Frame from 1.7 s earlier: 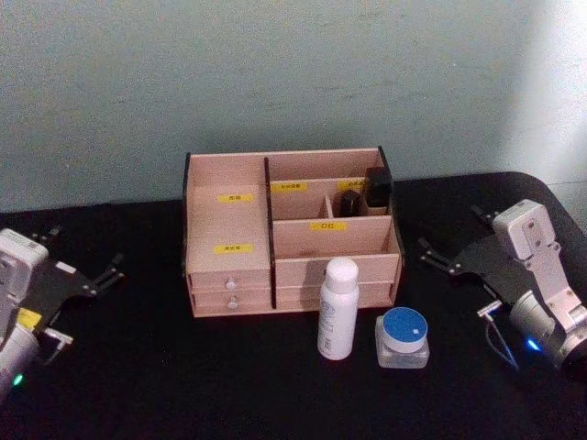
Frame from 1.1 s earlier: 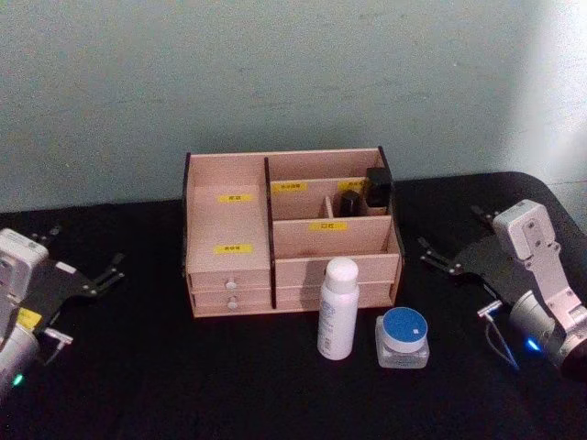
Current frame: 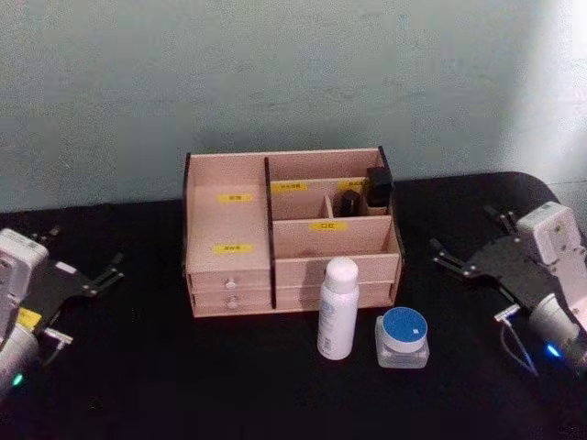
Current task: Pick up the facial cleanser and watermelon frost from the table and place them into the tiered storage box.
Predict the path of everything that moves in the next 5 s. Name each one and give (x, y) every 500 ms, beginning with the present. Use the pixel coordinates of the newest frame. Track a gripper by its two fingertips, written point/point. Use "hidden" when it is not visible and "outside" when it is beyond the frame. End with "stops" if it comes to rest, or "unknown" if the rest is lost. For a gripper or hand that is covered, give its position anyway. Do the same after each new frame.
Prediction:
robot's right gripper: (436, 242)/(486, 210) (451, 272)/(500, 232) (422, 314)/(462, 264) (378, 330)/(411, 279) (347, 329)/(379, 281) (327, 321)/(358, 276) (318, 319)/(349, 277) (317, 317)/(348, 275) (319, 314)/(346, 277) (323, 307)/(342, 283) (323, 307)/(341, 282)

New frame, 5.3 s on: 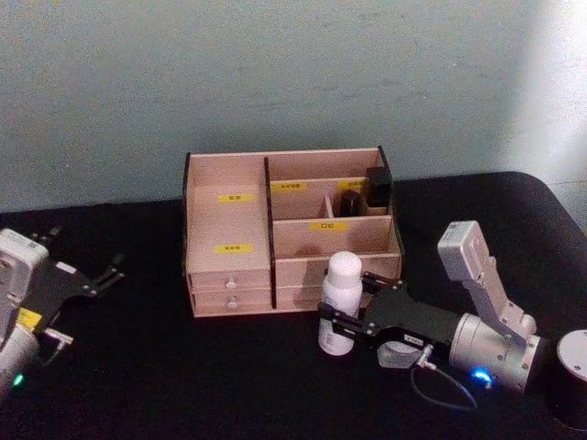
white facial cleanser bottle: (341, 303) (341, 259) (338, 202) (327, 174) (315, 166) (310, 163) (307, 172) (305, 183) (305, 189) (305, 189) (303, 193)
robot's right gripper: (323, 306)/(341, 280) (322, 259)/(342, 233) (320, 200)/(342, 178) (309, 172)/(332, 152) (297, 164)/(319, 145) (293, 160)/(315, 141) (290, 171)/(311, 153) (289, 184)/(310, 166) (289, 189)/(309, 172) (289, 189)/(310, 171) (283, 194)/(317, 166)

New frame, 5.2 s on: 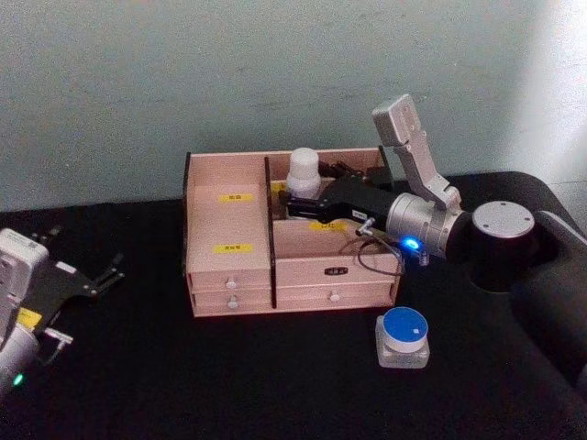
robot's right gripper: (283, 195)/(318, 166) (291, 179)/(328, 149) (319, 206)/(356, 168) (332, 256)/(365, 212) (342, 269)/(376, 229) (398, 298)/(433, 256) (401, 309)/(436, 266) (409, 322)/(444, 280) (420, 327)/(454, 288) (418, 323)/(450, 282) (408, 332)/(438, 291)

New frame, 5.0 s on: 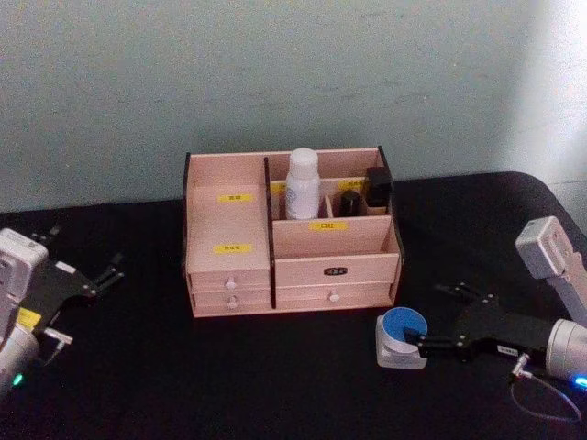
clear cream jar with blue lid: (402, 338) (402, 338) (402, 338) (402, 338) (402, 338) (401, 338) (401, 337) (386, 328) (360, 313) (329, 295) (288, 272)
robot's right gripper: (408, 332)/(438, 291) (398, 341)/(426, 298) (394, 349)/(421, 307) (392, 347)/(420, 306) (392, 347)/(420, 306) (395, 340)/(415, 311) (395, 340)/(415, 311) (389, 337)/(408, 305) (365, 321)/(382, 286) (324, 301)/(340, 265) (282, 277)/(298, 240)

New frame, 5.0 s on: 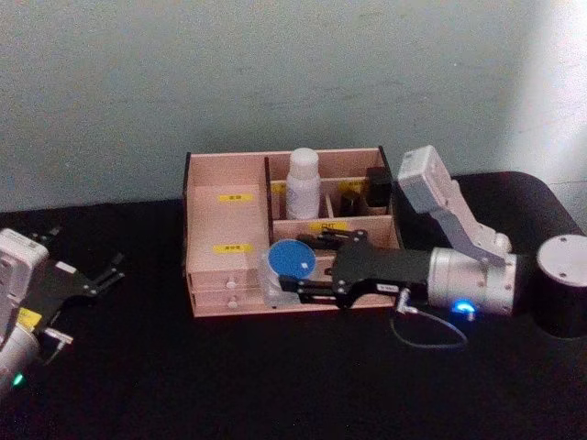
clear cream jar with blue lid: (288, 272) (256, 249) (247, 238) (238, 226) (231, 225) stops
robot's right gripper: (282, 277)/(298, 240) (251, 253)/(267, 218) (237, 229)/(255, 196) (228, 223)/(246, 194) (222, 226)/(242, 198) (221, 223)/(241, 196) (222, 222)/(242, 196) (221, 225)/(244, 195) (219, 228)/(246, 191) (229, 210)/(259, 168) (274, 236)/(302, 190)

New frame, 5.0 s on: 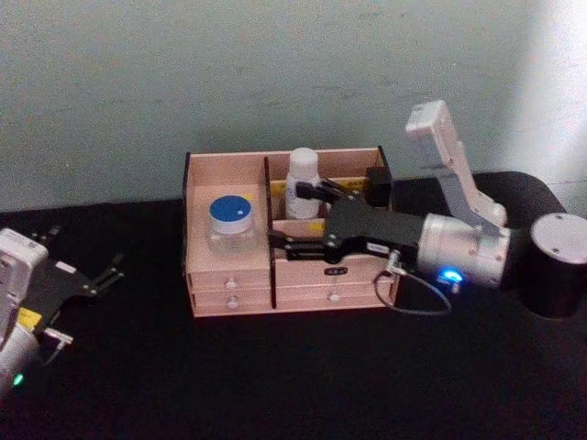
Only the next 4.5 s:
robot's right gripper: (274, 236)/(302, 190) (331, 196)/(368, 162) (437, 147)/(488, 129) (453, 179)/(506, 168) (421, 203)/(471, 193) stops

